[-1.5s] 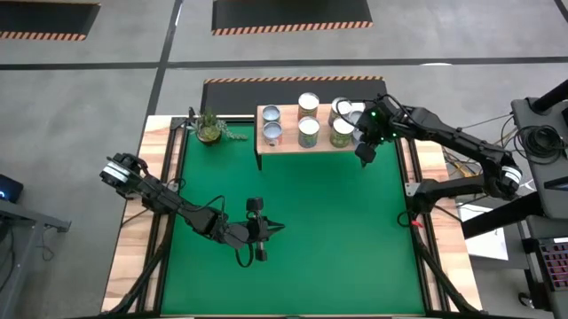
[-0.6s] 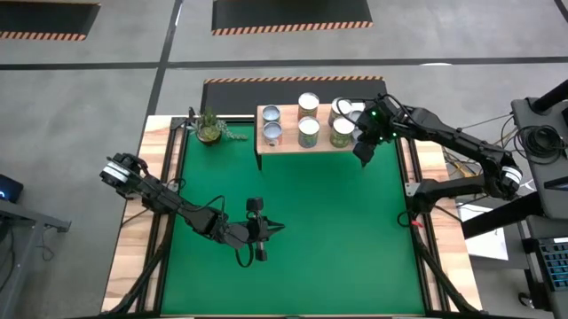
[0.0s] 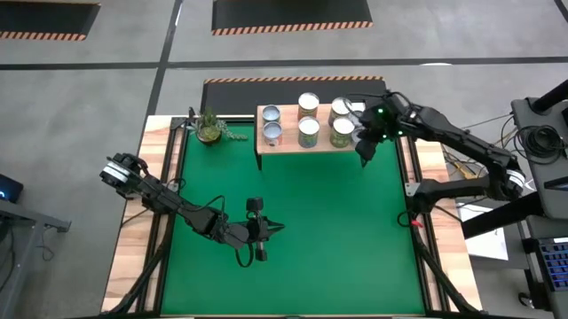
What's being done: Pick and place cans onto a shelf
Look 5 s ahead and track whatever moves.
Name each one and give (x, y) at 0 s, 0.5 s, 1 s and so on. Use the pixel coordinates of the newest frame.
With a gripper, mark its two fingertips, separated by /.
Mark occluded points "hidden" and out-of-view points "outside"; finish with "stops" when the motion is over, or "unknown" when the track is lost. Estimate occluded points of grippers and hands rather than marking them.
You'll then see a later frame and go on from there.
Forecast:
robot's left gripper: (284, 226)/(284, 226) (279, 229)/(279, 229) (275, 225)/(275, 225) (262, 211)/(262, 211) (251, 206)/(251, 206) (250, 206)/(250, 206) (241, 202)/(241, 202) (242, 200)/(242, 200) (251, 203)/(251, 203) (282, 211)/(282, 211) (353, 224)/(353, 224)
robot's right gripper: (357, 136)/(357, 136) (361, 146)/(362, 146) (355, 177)/(355, 177) (354, 178)/(354, 178) (354, 184)/(354, 183) (361, 183)/(361, 182) stops

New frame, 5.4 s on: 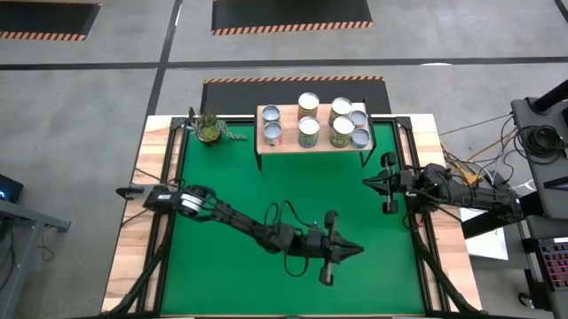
robot's left gripper: (362, 250)/(362, 250) (330, 254)/(330, 254) (334, 212)/(334, 212) (258, 218)/(258, 218) (225, 186)/(225, 186) (229, 186)/(229, 186) (225, 176)/(225, 176) (212, 161)/(212, 161) (197, 161)/(197, 161) (224, 176)/(224, 176) (223, 175)/(223, 175)

